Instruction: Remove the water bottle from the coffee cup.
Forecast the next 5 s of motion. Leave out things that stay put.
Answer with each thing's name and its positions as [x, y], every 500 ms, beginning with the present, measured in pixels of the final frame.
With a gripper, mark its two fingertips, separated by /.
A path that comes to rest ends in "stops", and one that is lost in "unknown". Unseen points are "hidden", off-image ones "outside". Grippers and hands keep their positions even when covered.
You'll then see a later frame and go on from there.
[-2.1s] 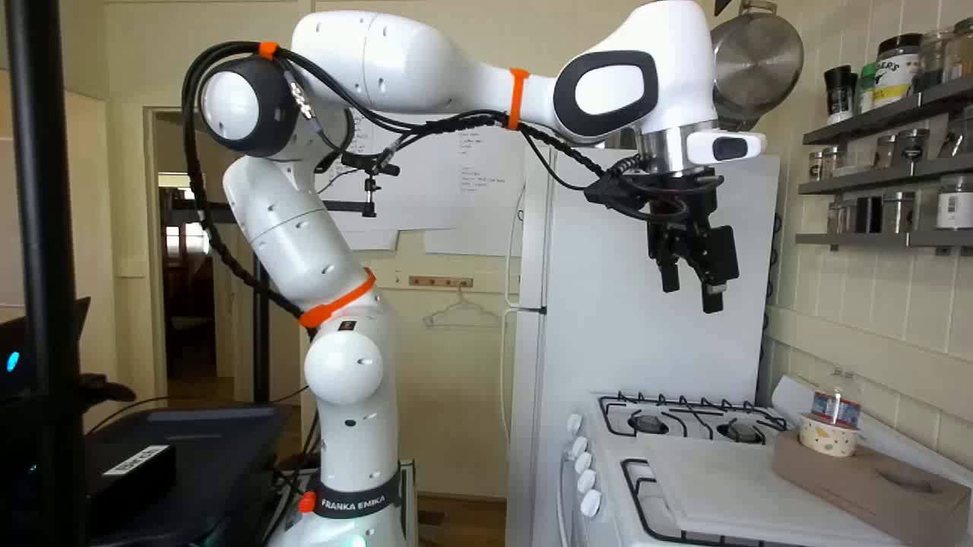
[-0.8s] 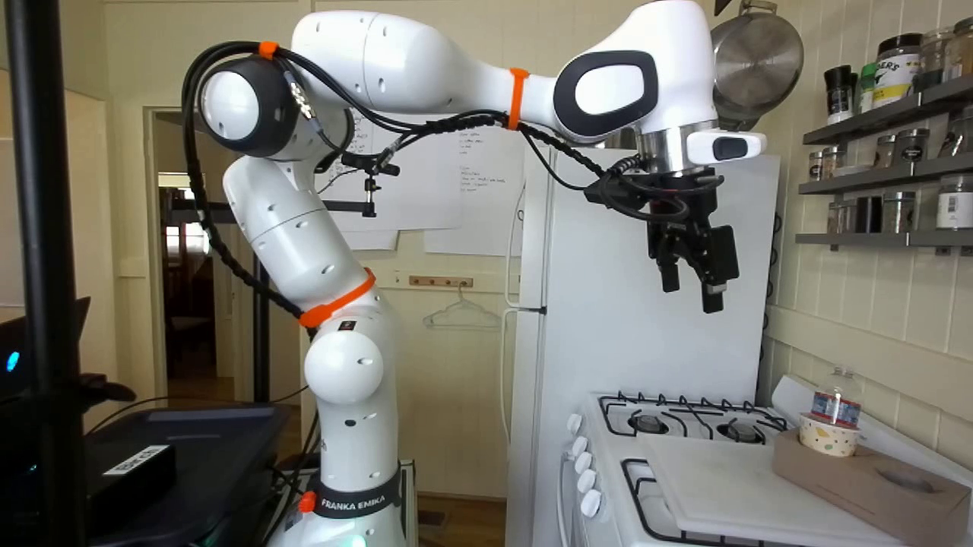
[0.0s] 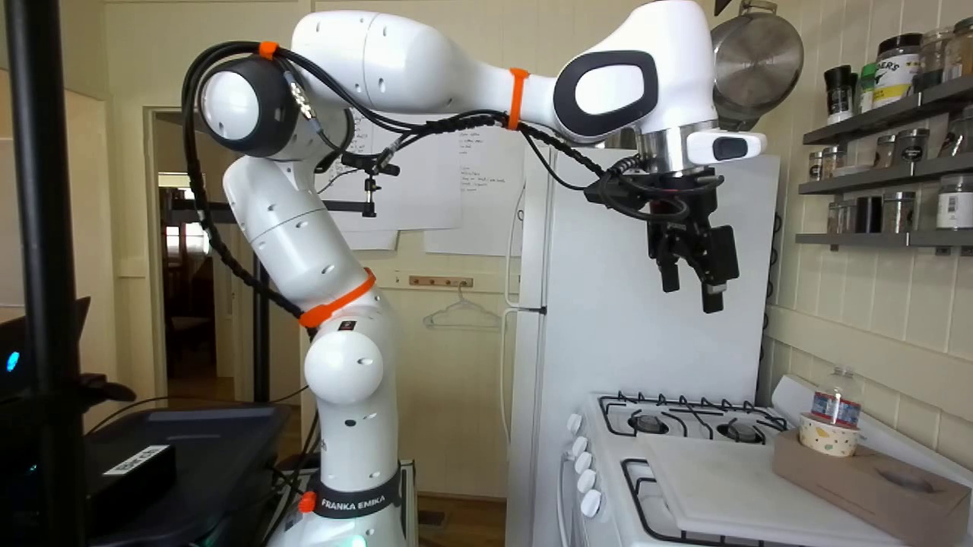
gripper: [712, 313]/[673, 295] [712, 313]/[673, 295] [712, 313]/[673, 295] [712, 313]/[673, 295] [712, 313]/[673, 295] [712, 313]/[673, 295] [712, 313]/[673, 295] [793, 304]/[741, 291] [817, 315]/[764, 301] [807, 321]/[756, 308] [803, 335]/[752, 321]

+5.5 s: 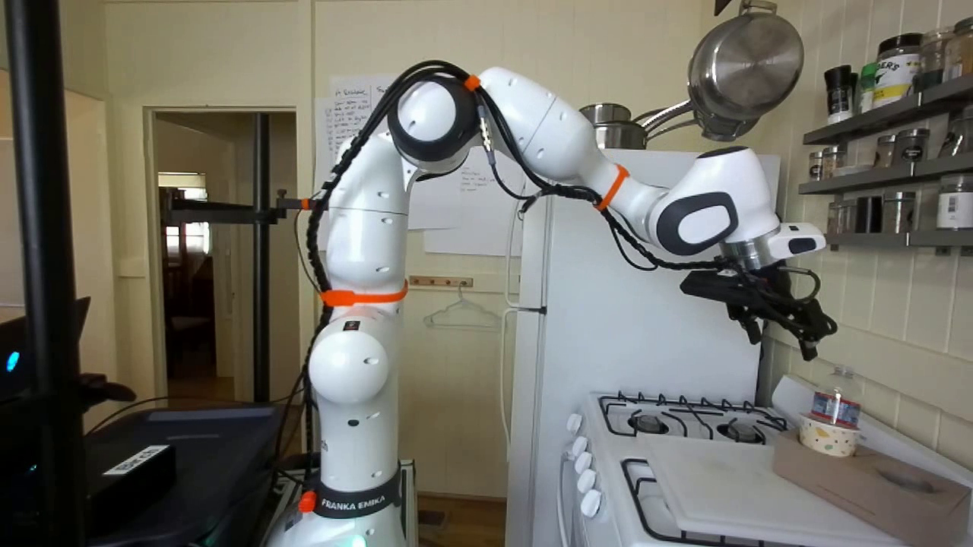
gripper: [809, 359]/[758, 344] [830, 366]/[778, 354] [836, 367]/[784, 354] [841, 385]/[789, 370] [850, 378]/[800, 364] [868, 385]/[819, 371] [859, 381]/[840, 375] [855, 365]/[854, 365] [866, 353]/[858, 352] [901, 353]/[859, 350] [892, 360]/[835, 353]

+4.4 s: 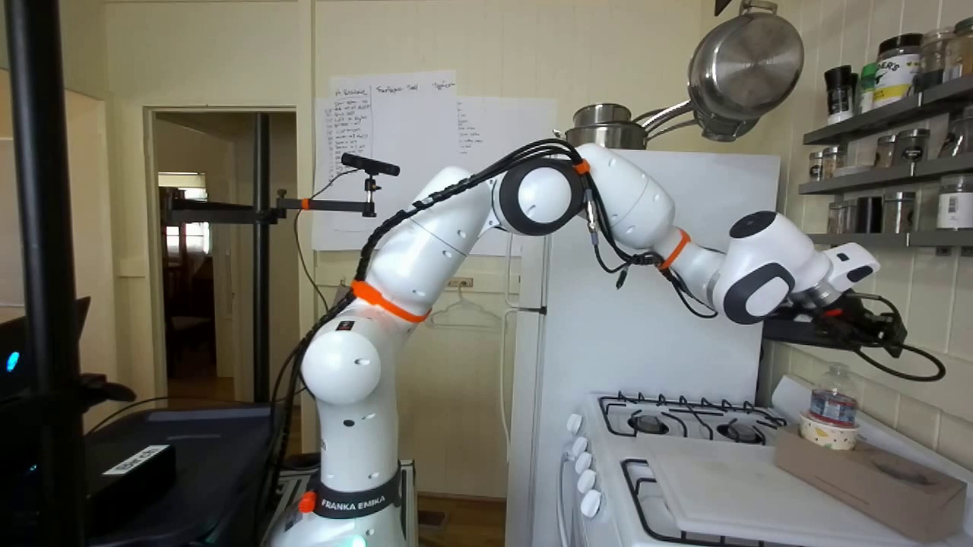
clear plastic water bottle: [832, 412] [832, 412] [832, 412] [832, 412] [834, 411] [835, 410] [833, 412] [833, 412] [834, 411] [838, 398] [843, 382]
gripper: [896, 353]/[861, 349] [898, 358]/[840, 353] [875, 366]/[820, 356] [856, 382]/[818, 373] [842, 376]/[835, 374] [844, 376]/[834, 373] [860, 373]/[820, 365] [856, 376]/[828, 370] [851, 373]/[833, 369] [851, 365]/[833, 361] [859, 341]/[841, 338]

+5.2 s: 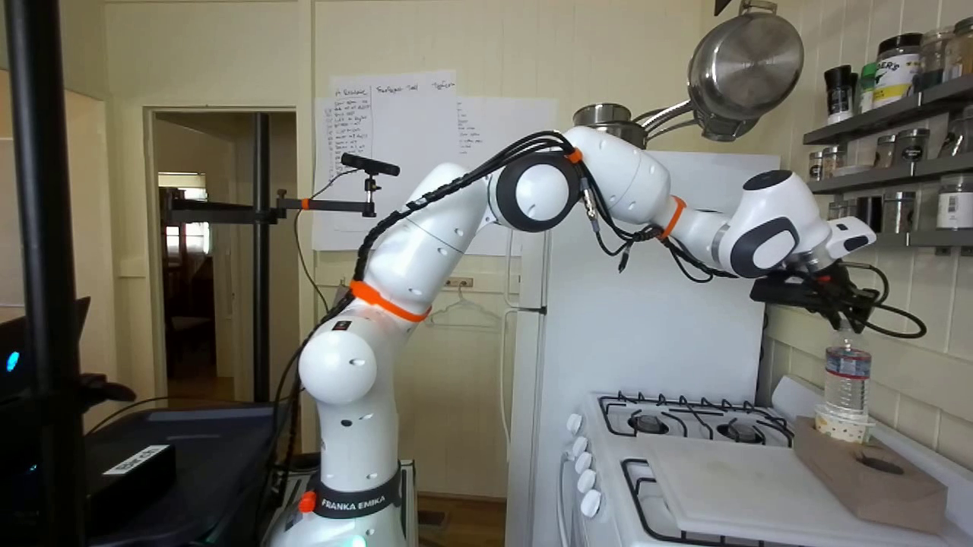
clear plastic water bottle: [845, 375] [841, 358] [823, 360] [797, 371] [768, 394] [752, 409] [752, 414] stops
gripper: [861, 331]/[842, 329] [856, 312]/[837, 310] [840, 312]/[822, 309] [814, 324]/[795, 321] [785, 345]/[767, 341] [768, 365]/[751, 361] [770, 366]/[753, 362] [768, 370]/[750, 366] [767, 376]/[747, 372] [785, 362]/[740, 355] [803, 357]/[748, 351]

